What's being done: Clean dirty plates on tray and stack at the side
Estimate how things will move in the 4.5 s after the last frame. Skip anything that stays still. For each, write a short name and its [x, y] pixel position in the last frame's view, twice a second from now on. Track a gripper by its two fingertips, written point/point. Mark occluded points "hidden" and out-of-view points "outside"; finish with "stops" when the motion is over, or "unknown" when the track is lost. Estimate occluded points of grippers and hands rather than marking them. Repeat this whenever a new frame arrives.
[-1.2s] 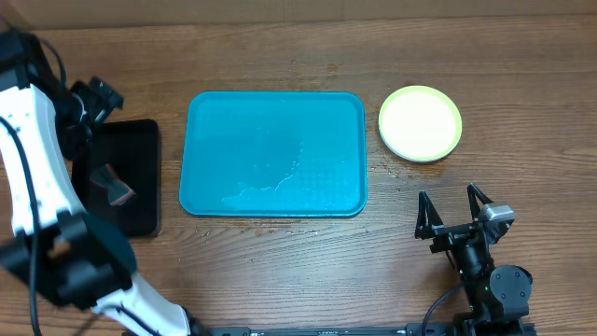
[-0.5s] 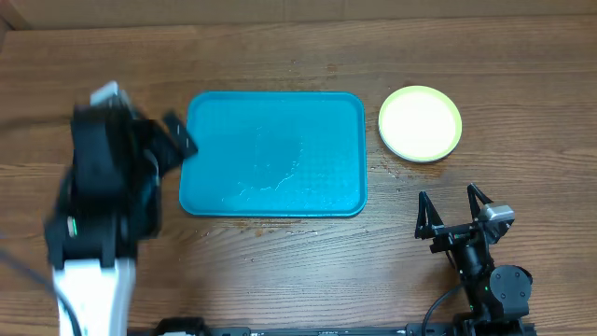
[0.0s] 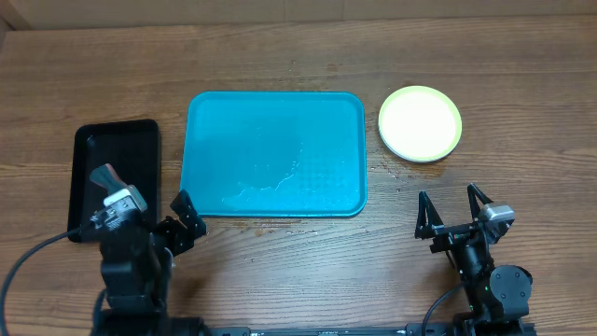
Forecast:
robot's left gripper: [139, 221]/[183, 197] [156, 197]/[202, 188] [162, 196]/[209, 193] [162, 202]/[208, 197] stops

